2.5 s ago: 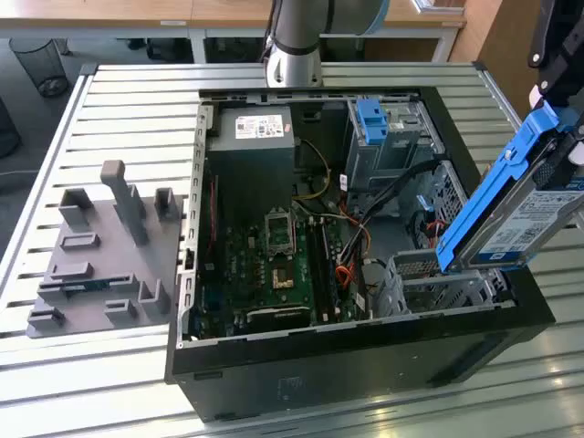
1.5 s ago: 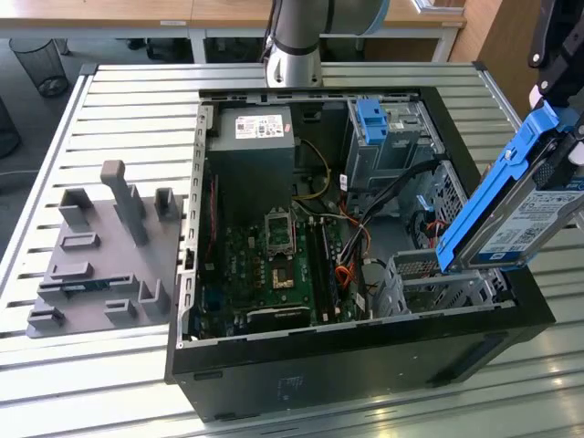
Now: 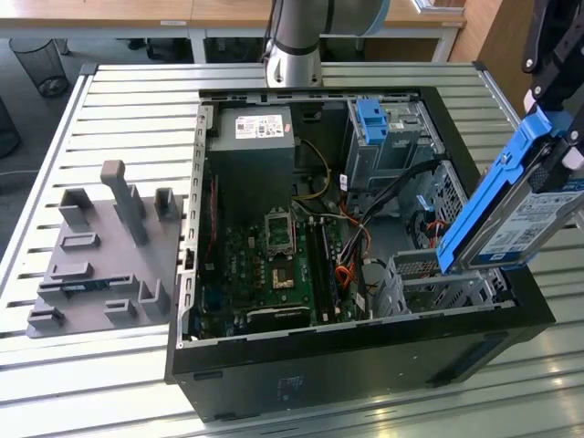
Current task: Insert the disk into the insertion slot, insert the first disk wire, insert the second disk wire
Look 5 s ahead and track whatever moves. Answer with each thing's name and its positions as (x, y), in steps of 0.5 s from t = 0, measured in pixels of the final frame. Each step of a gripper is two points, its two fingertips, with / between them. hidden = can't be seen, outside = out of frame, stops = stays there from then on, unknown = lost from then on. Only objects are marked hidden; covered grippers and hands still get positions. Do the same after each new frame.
hard disk in blue caddy: (528, 197) (521, 200) (512, 201) (504, 201) (499, 202) (494, 203) (489, 204) (485, 205) (480, 206) (477, 206) (474, 206)
gripper: (523, 144)/(544, 169) (515, 148)/(535, 173) (505, 153)/(525, 178) (495, 154)/(514, 178) (488, 155)/(507, 179) (485, 160)/(504, 183) (479, 162)/(497, 185) (473, 162)/(490, 186) (467, 166)/(484, 189) (464, 167)/(481, 190) (461, 167)/(478, 190)

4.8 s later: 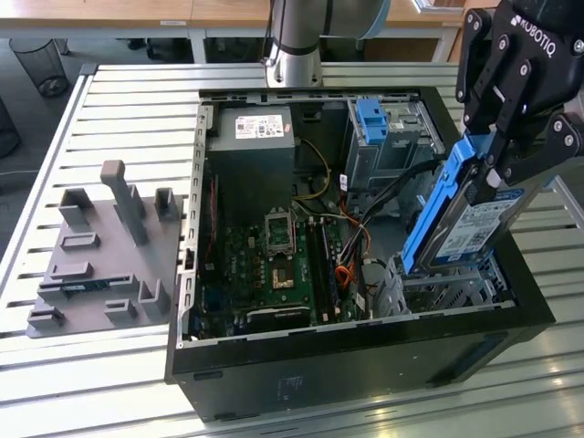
hard disk in blue caddy: (475, 206) (473, 207) (470, 207) (468, 208) (466, 209) stops
gripper: (462, 168)/(479, 190) (459, 168)/(476, 190) (457, 168)/(473, 191) (454, 170)/(470, 192) (451, 171)/(467, 193) stops

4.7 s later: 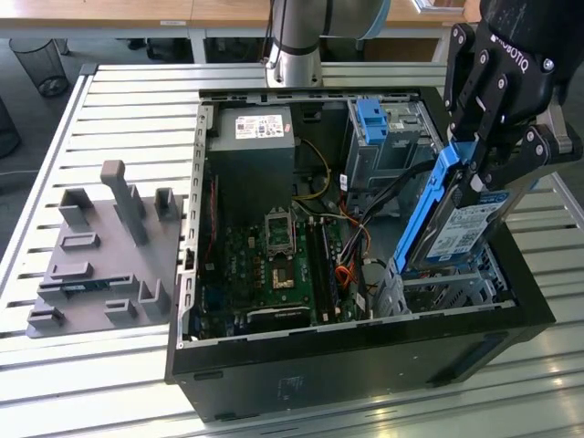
hard disk in blue caddy: (464, 210) (464, 210) (464, 211) (463, 213) (462, 215) (461, 218) (461, 219) (460, 220) (460, 222) stops
gripper: (449, 173)/(464, 195) (449, 174)/(464, 196) (450, 175)/(464, 197) (449, 176)/(464, 198) (448, 179)/(462, 201) (446, 182)/(461, 204) (446, 184)/(460, 206) (446, 184)/(460, 206) (445, 186)/(459, 208) stops

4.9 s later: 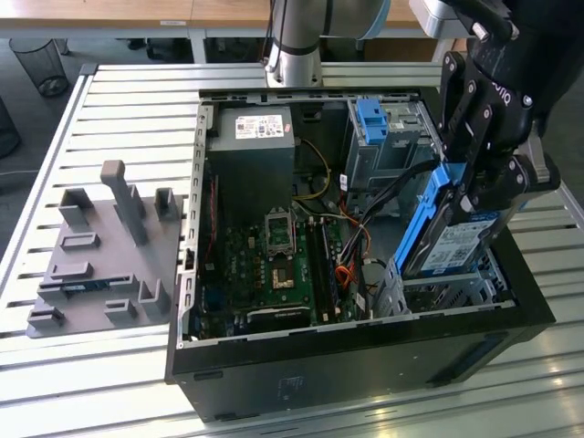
hard disk in blue caddy: (458, 224) (457, 226) (456, 228) (455, 230) (454, 233) (452, 236) (451, 238) (449, 240) (448, 241) stops
gripper: (444, 188)/(458, 209) (442, 192)/(456, 214) (442, 194)/(455, 215) (441, 196)/(454, 218) (439, 200)/(452, 221) (437, 203)/(450, 225) (436, 207)/(448, 228) (434, 210)/(447, 231) (434, 212)/(446, 233) stops

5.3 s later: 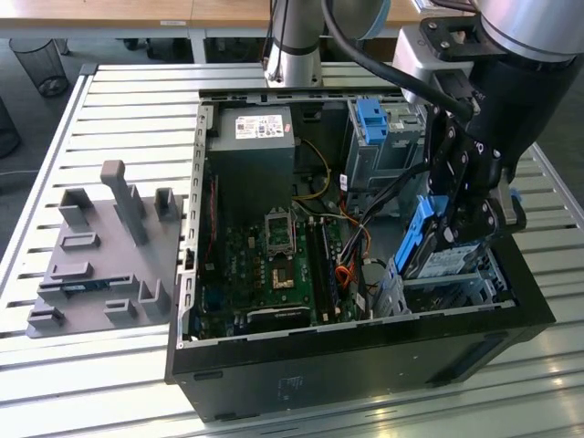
hard disk in blue caddy: (446, 245) (445, 248) (444, 250) (443, 252) (441, 254) (440, 256) (439, 258) (420, 288) stops
gripper: (432, 216)/(444, 237) (431, 218)/(443, 239) (430, 221)/(442, 241) (428, 224)/(440, 244) (427, 227)/(439, 247) (426, 229)/(438, 250) (425, 231)/(437, 251) (425, 231)/(437, 252) (423, 229)/(438, 255) (427, 236)/(434, 249) (431, 242)/(431, 243)

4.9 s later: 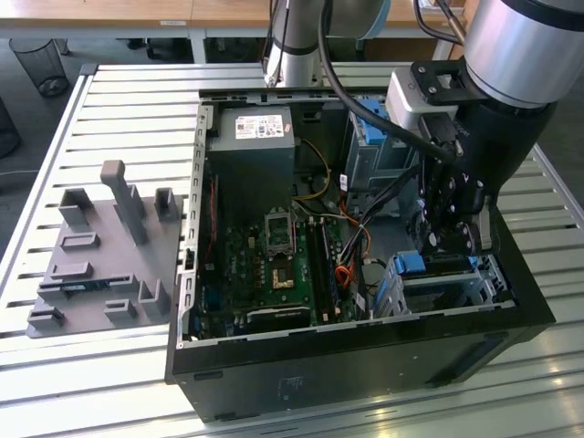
gripper: (431, 242)/(432, 244) (431, 243)/(431, 243) (431, 243)/(431, 244) (432, 243)/(432, 244) (434, 243)/(434, 243) (437, 242)/(437, 242) (440, 241)/(441, 241) (442, 238)/(442, 238) (445, 233)/(445, 234) (454, 230)/(454, 231) (461, 226)/(462, 227)

